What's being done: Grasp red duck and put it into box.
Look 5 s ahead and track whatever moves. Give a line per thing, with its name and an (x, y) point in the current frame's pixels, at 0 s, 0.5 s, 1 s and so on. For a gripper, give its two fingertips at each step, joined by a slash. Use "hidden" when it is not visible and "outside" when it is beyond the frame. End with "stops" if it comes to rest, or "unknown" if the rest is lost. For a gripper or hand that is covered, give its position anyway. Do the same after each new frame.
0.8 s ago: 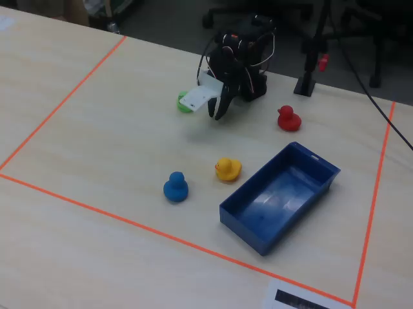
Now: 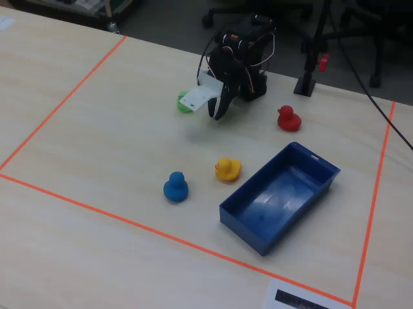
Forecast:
red duck: (289, 120) (289, 120) (289, 120) (289, 120) (289, 120) (289, 120) (289, 120) (289, 120) (286, 120) (283, 113) (294, 135)
black robot gripper: (212, 117)/(217, 120) (212, 117)/(217, 120) (212, 117)/(216, 119) (209, 101)/(212, 103) (217, 88)/(225, 90) (263, 100)/(297, 101) (270, 106)/(302, 105) (274, 116)/(305, 113) (273, 117)/(295, 116) (276, 109)/(287, 110) (285, 129)/(296, 131)

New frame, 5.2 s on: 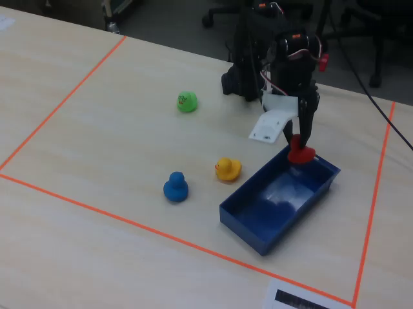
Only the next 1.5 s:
red duck: (300, 151) (286, 178) (271, 206) (259, 227)
black robot gripper: (291, 145)/(302, 148) (265, 136)/(274, 138) (239, 127)/(245, 129) (218, 119)/(223, 121)

